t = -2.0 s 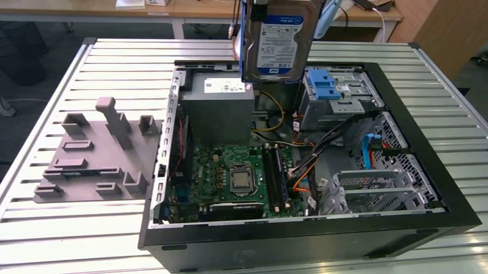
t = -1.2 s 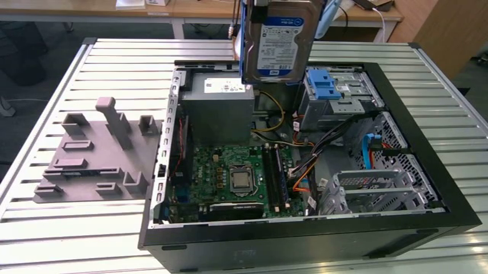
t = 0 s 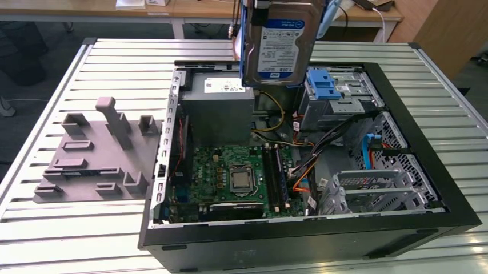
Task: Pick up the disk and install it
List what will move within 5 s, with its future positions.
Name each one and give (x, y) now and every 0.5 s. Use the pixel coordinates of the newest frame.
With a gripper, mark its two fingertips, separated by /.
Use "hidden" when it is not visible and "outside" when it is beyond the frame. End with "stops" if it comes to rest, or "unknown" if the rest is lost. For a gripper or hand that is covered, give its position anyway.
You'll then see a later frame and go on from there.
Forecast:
hard disk in blue caddy: (281, 43) (281, 44) (282, 45) (282, 47) (283, 49) (284, 50) (284, 52) (285, 53) stops
gripper: (257, 16)/(259, 25) (257, 17)/(259, 26) (258, 19)/(260, 28) (258, 22)/(260, 31) (259, 23)/(261, 33) (259, 25)/(261, 34) (259, 26)/(261, 36) (259, 27)/(261, 37) (260, 28)/(262, 38) stops

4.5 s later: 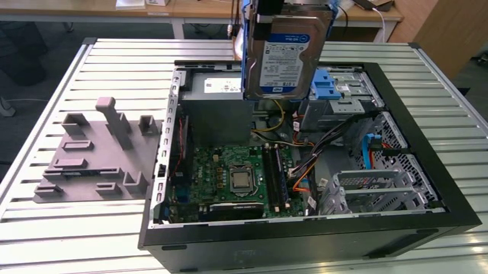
hard disk in blue caddy: (285, 55) (286, 56) (286, 57) (286, 58) (287, 60) (287, 61) (287, 63) stops
gripper: (260, 29)/(262, 39) (260, 31)/(262, 41) (260, 32)/(262, 42) (261, 33)/(263, 44) (261, 35)/(263, 46) (261, 36)/(263, 47) (261, 38)/(264, 49) (262, 39)/(264, 50) stops

